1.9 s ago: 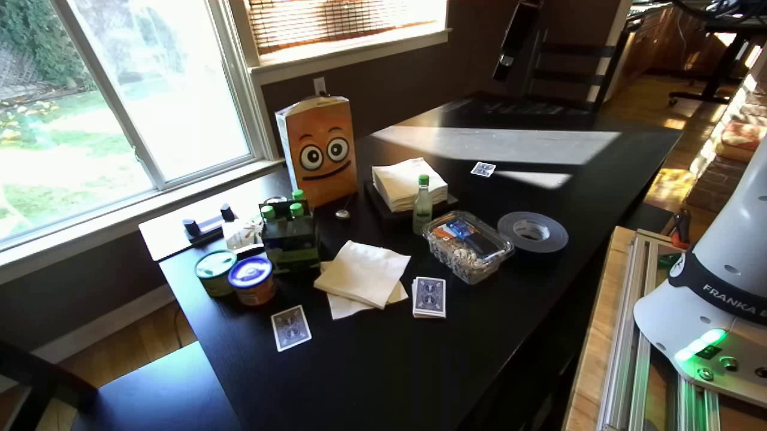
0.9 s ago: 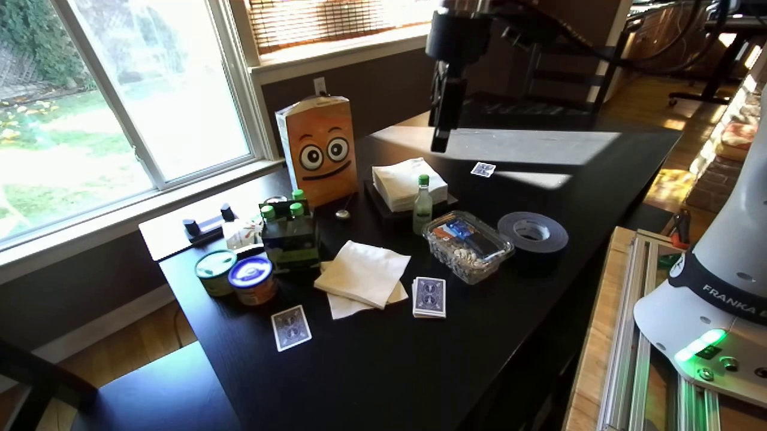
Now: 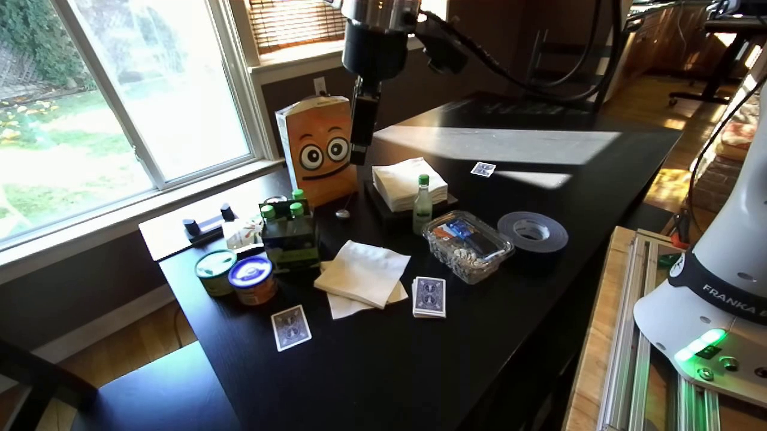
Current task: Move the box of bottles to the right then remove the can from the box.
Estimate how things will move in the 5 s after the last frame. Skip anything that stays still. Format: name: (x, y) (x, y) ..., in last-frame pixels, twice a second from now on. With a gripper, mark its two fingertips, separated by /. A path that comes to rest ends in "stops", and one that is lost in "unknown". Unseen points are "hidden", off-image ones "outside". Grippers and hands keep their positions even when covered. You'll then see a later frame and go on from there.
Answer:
gripper: (360, 133)/(356, 161) (325, 136)/(325, 160) (286, 172)/(286, 198) (286, 175)/(286, 201) (290, 179)/(285, 202) (285, 195)/(277, 217) (286, 203)/(281, 213) (292, 202)/(287, 213) (291, 213)/(289, 219) (291, 214)/(290, 214) (285, 208)/(285, 208)

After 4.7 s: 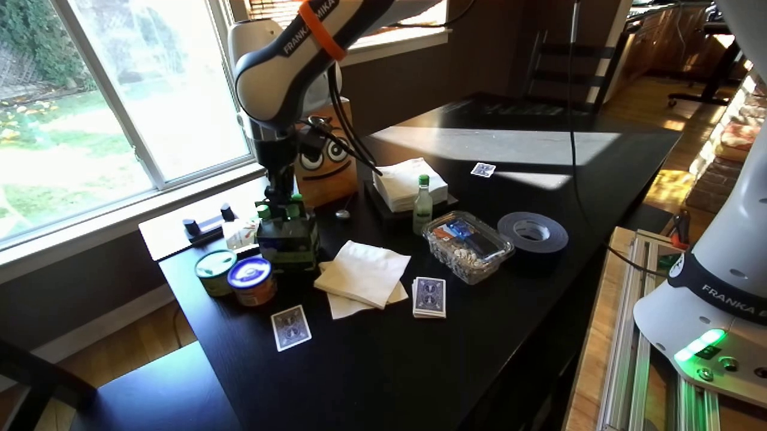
green and black box of bottles: (288, 237) (296, 226) (328, 213) (351, 209) (355, 217) (355, 215) (355, 212) (355, 208) (337, 201) (341, 215) (344, 220)
slim yellow and blue can: (278, 225) (288, 213) (324, 200) (352, 194) (359, 201) (363, 200) (366, 198) (368, 195) (354, 187) (358, 201) (360, 206)
gripper: (288, 213)/(288, 213) (290, 196)/(290, 196) (335, 172)/(334, 172) (351, 178)/(350, 178) (352, 198)/(351, 198) (347, 195)/(346, 195) (357, 186)/(356, 186) (356, 182)/(355, 182) (337, 173)/(336, 173) (340, 188)/(339, 188) (344, 193)/(341, 193)

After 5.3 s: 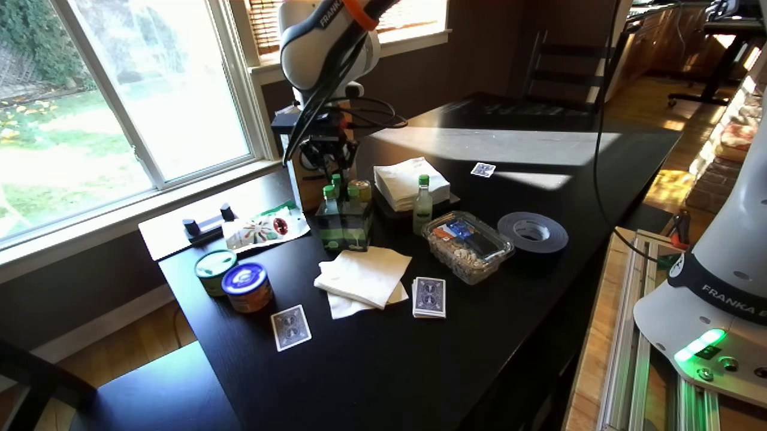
gripper: (345, 180)/(332, 180) (358, 144)/(323, 145) (390, 143)/(354, 151) (388, 152)/(358, 162) (380, 167)/(356, 180) (375, 169)/(350, 181) (372, 168)/(346, 179) (371, 168)/(345, 179) (376, 165)/(350, 174) (380, 173)/(354, 182) (376, 180)/(349, 190)

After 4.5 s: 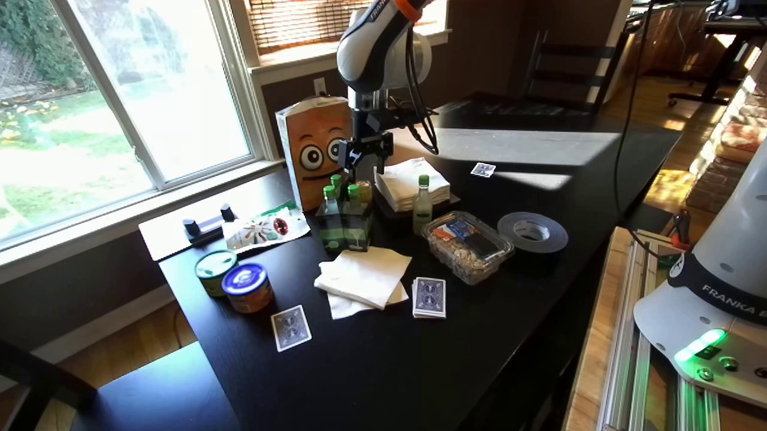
slim yellow and blue can: (361, 207) (361, 207) (361, 207) (359, 201) (353, 179) (333, 156) (307, 164) (292, 190) (280, 215) (267, 236) (265, 243)
gripper: (380, 172)/(354, 181) (376, 179)/(350, 189) (378, 185)/(353, 197) (372, 188)/(354, 197) (363, 159)/(346, 169) (346, 120)/(329, 132) (314, 133)/(298, 149) (298, 161)/(285, 178) (286, 191)/(275, 209) (271, 210)/(262, 227) (269, 215)/(259, 231)

